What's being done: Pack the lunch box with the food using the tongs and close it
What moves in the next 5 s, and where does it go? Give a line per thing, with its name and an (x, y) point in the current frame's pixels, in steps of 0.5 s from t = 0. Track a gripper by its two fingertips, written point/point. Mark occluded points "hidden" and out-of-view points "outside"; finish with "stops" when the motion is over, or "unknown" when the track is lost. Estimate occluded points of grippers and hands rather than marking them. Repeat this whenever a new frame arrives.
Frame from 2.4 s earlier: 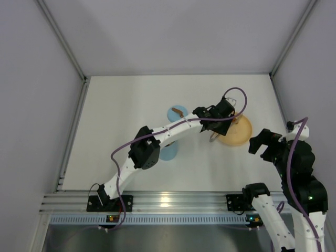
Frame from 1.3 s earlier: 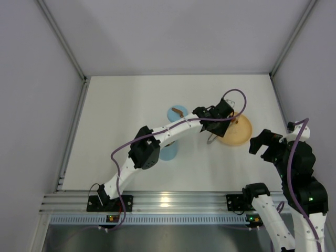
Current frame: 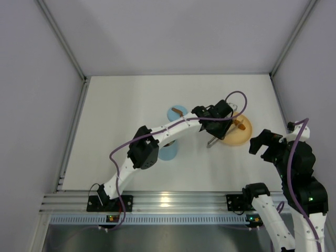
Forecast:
metal tongs: (224, 133) (225, 132) (226, 133) (227, 133) (227, 133) (227, 134) (223, 133) (219, 133) (222, 137) (224, 140) (224, 141)
orange-brown food piece: (240, 125) (239, 124) (240, 124) (240, 124) (240, 125) (240, 126) (239, 131) (237, 138) stops
robot's left gripper: (217, 135)/(223, 138) (215, 133)/(224, 138) (218, 133)/(227, 138) (218, 133)/(226, 139) (218, 134)/(226, 140) (219, 136)/(225, 140) (214, 135)/(220, 139) (213, 133)/(218, 137) (214, 136)/(221, 142) (215, 141)/(223, 147) (217, 141)/(222, 145)

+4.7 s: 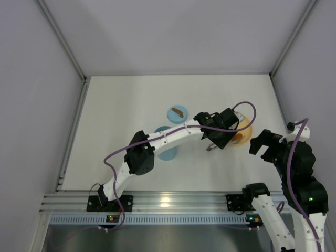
metal tongs: (225, 141) (223, 141) (221, 133) (206, 126) (176, 128) (165, 136) (154, 144) (146, 131) (152, 106) (152, 95) (148, 104)
orange-brown food piece: (237, 138) (235, 137) (232, 127) (219, 118) (193, 117) (182, 128) (170, 138) (164, 142) stops
robot's left gripper: (217, 141)/(223, 146) (217, 141)/(221, 145) (215, 133)/(220, 137) (202, 125)/(208, 129) (160, 131)/(167, 134) (142, 147)/(148, 150) (139, 149)/(149, 154) (135, 132)/(147, 136) (144, 106)/(156, 108) (140, 92)/(150, 92) (139, 115)/(149, 114)
robot's right gripper: (253, 139)/(275, 145) (253, 139)/(275, 145) (253, 139)/(275, 145) (252, 139)/(275, 145) (249, 140)/(271, 146) (249, 140)/(271, 146) (249, 140)/(271, 146) (249, 140)/(271, 146) stops

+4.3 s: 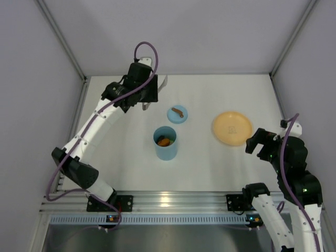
metal tongs: (153, 92) (150, 100) (146, 109) (144, 113) stops
blue lid with brown strap: (177, 114) (177, 114) (177, 114) (177, 114) (177, 114) (177, 114) (177, 114) (177, 114) (178, 114) (181, 116) (185, 110)
robot's left gripper: (144, 96)/(155, 96) (140, 101)/(150, 100) (139, 121)/(150, 119) (136, 112)/(150, 109) (127, 100)/(145, 98) (118, 124)/(136, 125) (117, 135)/(134, 137) stops
robot's right gripper: (248, 140)/(270, 146) (247, 140)/(269, 145) (246, 140)/(268, 145) (242, 136)/(262, 141) (222, 112)/(240, 116) (183, 93)/(196, 93) (175, 104)/(182, 103) (176, 111)/(183, 109) (177, 113)/(182, 111) (181, 116)/(183, 116) (187, 106)/(189, 106)

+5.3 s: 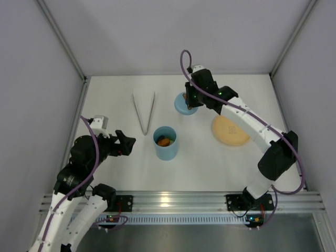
blue lid with brown strap: (186, 103) (174, 118) (167, 127) (165, 133) (164, 136) stops
robot's right gripper: (187, 102)/(190, 102) (171, 120)/(174, 118) (166, 126)/(169, 125) (164, 131)/(167, 130) (164, 134)/(167, 133) (164, 135)/(167, 134) (162, 136)/(166, 133) (160, 136)/(168, 132) (155, 132)/(163, 127) (155, 132)/(163, 128) (158, 126)/(169, 120)

